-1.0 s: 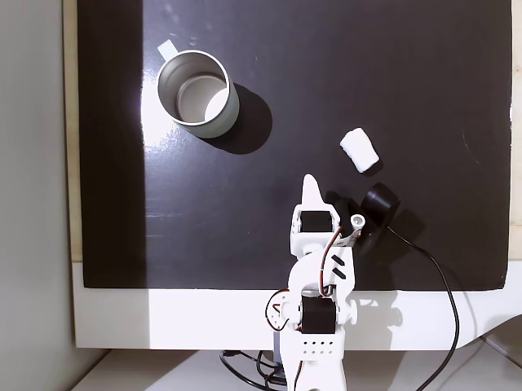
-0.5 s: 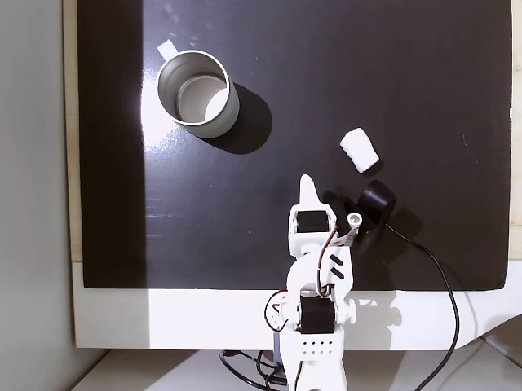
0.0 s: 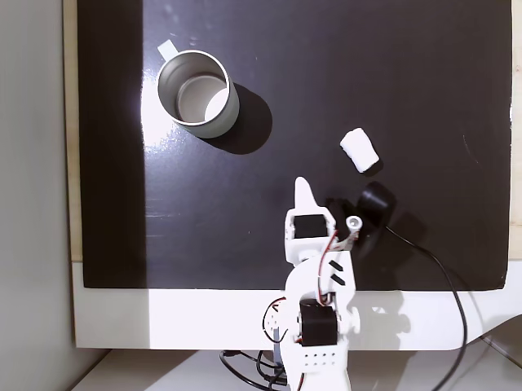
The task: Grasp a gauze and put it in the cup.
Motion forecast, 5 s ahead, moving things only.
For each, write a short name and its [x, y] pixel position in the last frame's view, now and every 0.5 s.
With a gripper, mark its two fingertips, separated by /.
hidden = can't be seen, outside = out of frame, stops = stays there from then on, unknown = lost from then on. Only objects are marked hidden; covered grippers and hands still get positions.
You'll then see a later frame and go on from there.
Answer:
white gauze roll: [360, 150] [360, 150] [360, 150] [360, 150] [360, 150] [361, 151] [362, 152] [360, 149] [355, 136] [332, 114] [292, 97]
gripper: [305, 178]/[305, 178] [327, 164]/[327, 164] [347, 156]/[358, 146] [355, 165]/[388, 140] [352, 159]/[382, 134] [346, 163]/[373, 140] [354, 161]/[369, 150] [363, 160]/[370, 156] [357, 142]/[364, 136] [350, 132]/[357, 126] [281, 97]/[286, 90]

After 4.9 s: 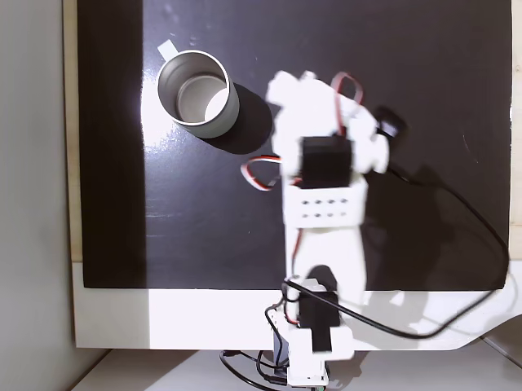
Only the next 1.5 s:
gripper: [298, 103]/[303, 96] [221, 90]/[222, 82] [189, 96]/[189, 88] [187, 96]/[187, 59]

